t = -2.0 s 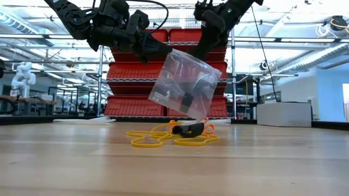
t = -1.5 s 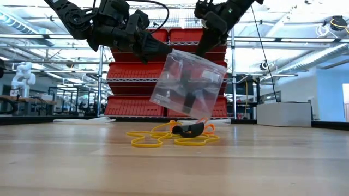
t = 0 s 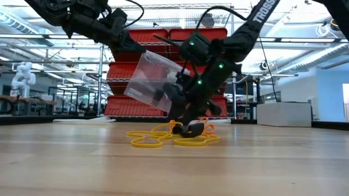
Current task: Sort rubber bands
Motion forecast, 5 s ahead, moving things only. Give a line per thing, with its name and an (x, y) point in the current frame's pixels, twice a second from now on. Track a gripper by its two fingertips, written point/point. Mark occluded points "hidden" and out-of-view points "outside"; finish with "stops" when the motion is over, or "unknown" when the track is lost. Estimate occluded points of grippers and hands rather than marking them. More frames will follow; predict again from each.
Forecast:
clear plastic zip bag: (157, 82) (152, 84) (162, 87) (161, 82) (154, 81) (147, 79) (159, 83) (164, 86) (162, 87) stops
black rubber band: (157, 97) (155, 99) (162, 103) (159, 97) (148, 93) (136, 88) (152, 97) (161, 103) (159, 104) stops
black rubber band: (176, 124) (179, 96) (174, 47) (169, 62) (167, 60) (166, 59) (169, 54) (188, 76) (217, 116) (213, 110) (201, 92)
robot's left gripper: (145, 52)/(145, 52) (144, 53)/(144, 53) (150, 53)/(150, 53) (151, 50)/(151, 50) (151, 49)/(151, 49) (151, 50)/(151, 50) (151, 51)/(151, 51) (150, 54)/(150, 54) stops
robot's right gripper: (167, 123)/(178, 126) (173, 93)/(173, 93) (169, 45)/(169, 45) (166, 54)/(166, 54) (166, 52)/(166, 52) (162, 55)/(162, 56) (162, 55)/(162, 56) (202, 86)/(202, 86) (211, 105)/(214, 107) (229, 122)/(231, 120) (229, 130)/(228, 128)

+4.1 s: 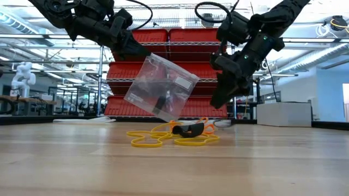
clear plastic zip bag: (162, 88) (162, 88) (161, 89) (161, 91) (162, 93) (162, 93) (158, 93) (157, 93) (161, 93) (155, 93) (154, 93)
black rubber band: (159, 105) (159, 106) (160, 107) (160, 110) (162, 111) (162, 112) (156, 111) (155, 111) (160, 111) (152, 111) (152, 109)
black rubber band: (222, 124) (210, 106) (198, 89) (184, 69) (174, 63) (172, 64) (171, 69) (171, 70) (172, 67) (171, 75) (173, 82)
robot's left gripper: (150, 54)/(150, 54) (150, 55)/(150, 55) (149, 56)/(149, 56) (150, 61)/(150, 61) stops
robot's right gripper: (211, 105)/(215, 108) (230, 127)/(230, 122) (230, 127)/(230, 127) (180, 66)/(180, 66) (169, 68)/(169, 68) (170, 62)/(170, 62) (170, 72)/(170, 72) (171, 69)/(171, 69) (170, 67)/(170, 67) (170, 78)/(170, 78) (169, 79)/(169, 79)

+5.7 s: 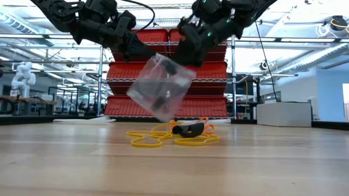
clear plastic zip bag: (161, 87) (173, 81) (169, 82) (170, 83) (170, 83) (171, 84) (169, 84) (166, 84) (165, 84) (167, 84) (170, 83)
black rubber band: (159, 103) (172, 99) (172, 100) (173, 101) (172, 101) (173, 101) (169, 101) (164, 102) (166, 103) (170, 102) (175, 102)
black rubber band: (170, 67) (173, 53) (177, 51) (179, 51) (180, 51) (181, 51) (182, 56) (181, 62) (178, 65) (179, 62) (183, 57)
robot's left gripper: (155, 54)/(155, 54) (157, 48)/(157, 48) stops
robot's right gripper: (166, 62)/(168, 67) (174, 48)/(176, 54) (177, 53)/(177, 53) (179, 52)/(179, 52) (180, 46)/(180, 46) (180, 52)/(180, 52) (180, 53)/(180, 53) (179, 64)/(179, 64) (174, 64)/(174, 65) (173, 59)/(175, 65) (178, 51)/(180, 57)

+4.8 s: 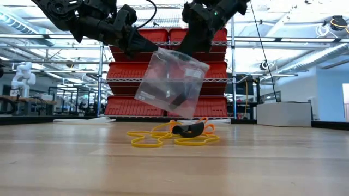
clear plastic zip bag: (172, 83) (167, 83) (169, 83) (170, 83) (170, 83) (164, 84) (163, 86) (168, 89) (167, 91) stops
black rubber band: (177, 101) (172, 102) (174, 102) (175, 102) (174, 103) (162, 103) (168, 107) (173, 109) (172, 111) stops
black rubber band: (183, 56) (183, 60) (182, 57) (181, 53) (181, 53) (175, 65) (169, 90) (172, 103) (171, 108) stops
robot's left gripper: (157, 49)/(157, 49) (157, 49)/(157, 49) (157, 49)/(157, 49) (157, 49)/(157, 49) (157, 49)/(157, 49) (157, 49)/(157, 49) (158, 51)/(158, 50) (158, 58)/(158, 58) stops
robot's right gripper: (179, 50)/(181, 57) (178, 65)/(180, 68) (182, 56)/(183, 57) (181, 54)/(181, 54) (179, 59)/(179, 59) (174, 70)/(175, 70) (168, 64)/(170, 69) (197, 50)/(198, 54) (197, 67)/(200, 77) (178, 107)/(186, 113) (175, 117)/(184, 121)

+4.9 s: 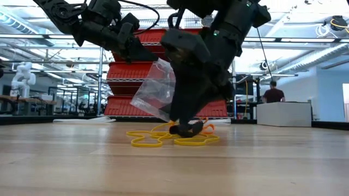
black rubber band: (171, 112) (171, 112) (172, 112) (173, 112) (173, 112) (172, 112) (172, 112) (171, 112) (168, 112) (164, 112) (170, 110)
black rubber band: (170, 108) (170, 109) (171, 109) (172, 109) (172, 109) (171, 109) (171, 109) (170, 109) (167, 109) (163, 109) (169, 107)
black rubber band: (187, 130) (186, 122) (184, 97) (196, 41) (191, 51) (186, 60) (184, 66) (185, 66) (182, 69) (174, 69) (167, 90)
robot's right gripper: (174, 115)/(183, 120) (178, 128)/(185, 130) (181, 97)/(181, 97) (191, 46)/(191, 46) (179, 63)/(179, 63) (177, 67)/(177, 67) (180, 69)/(180, 69) (181, 69)/(181, 69) (177, 72)/(177, 72) (171, 70)/(171, 70) (164, 69)/(165, 72)

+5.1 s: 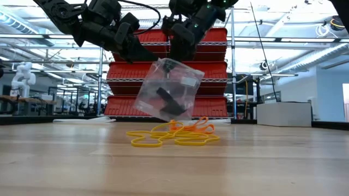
clear plastic zip bag: (168, 90) (148, 88) (141, 97) (152, 121) (151, 122) (151, 122) (168, 107) (186, 93) (189, 90) stops
black rubber band: (172, 110) (147, 105) (138, 110) (146, 123) (146, 123) (146, 123) (159, 115) (172, 108) stops
black rubber band: (171, 107) (146, 102) (137, 108) (146, 122) (146, 122) (146, 122) (158, 113) (170, 104) stops
black rubber band: (166, 96) (143, 92) (136, 102) (148, 122) (148, 122) (148, 122) (164, 112) (181, 102) (186, 105) (186, 106) (186, 108)
robot's left gripper: (157, 60)/(157, 60) (144, 52)/(144, 52) (139, 77)/(139, 77) (164, 98)/(164, 96) (158, 81)/(157, 75) (155, 72)/(154, 64) (154, 71)/(153, 63) (158, 69)/(155, 62) (164, 68)/(163, 63) (166, 64)/(165, 61) (165, 63)/(165, 63)
robot's right gripper: (164, 67)/(166, 70) (186, 55)/(186, 57) (193, 96)/(193, 96) (204, 92)/(204, 92) (186, 104)/(189, 107) (169, 118)/(181, 126) (169, 104)/(170, 104) (180, 62)/(180, 62) (180, 60)/(180, 60) (179, 59)/(179, 59) (179, 54)/(179, 55)

